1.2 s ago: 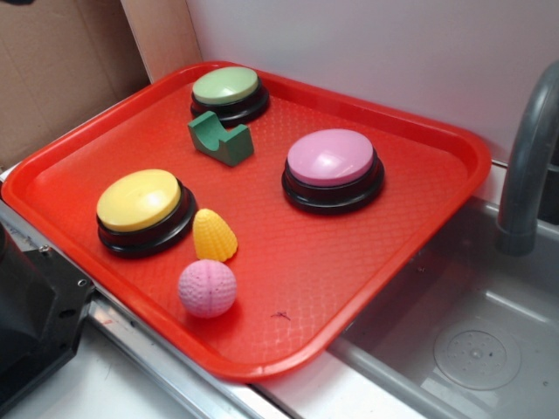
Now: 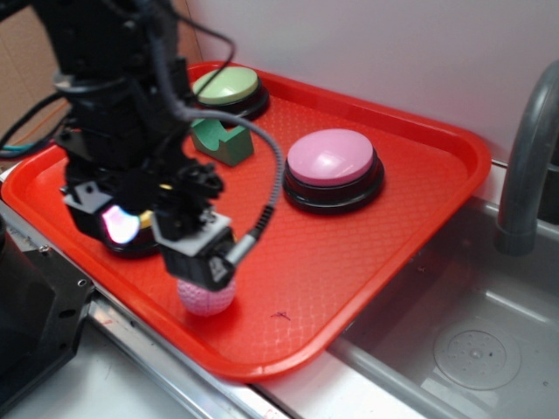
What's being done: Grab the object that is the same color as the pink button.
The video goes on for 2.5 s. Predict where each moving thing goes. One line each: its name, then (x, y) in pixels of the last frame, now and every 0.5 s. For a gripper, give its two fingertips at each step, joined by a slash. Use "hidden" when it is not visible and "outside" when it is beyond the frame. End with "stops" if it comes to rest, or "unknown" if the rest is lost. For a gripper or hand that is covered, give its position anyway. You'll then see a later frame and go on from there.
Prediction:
pink dimpled ball: (207, 288) (207, 288) (207, 288) (168, 245) (102, 173) (50, 115)
robot's right gripper: (136, 248)/(213, 277) (128, 247)/(201, 275) (141, 276)/(212, 295) (217, 312)/(285, 339) (166, 271)/(215, 292) (58, 135)/(106, 132)

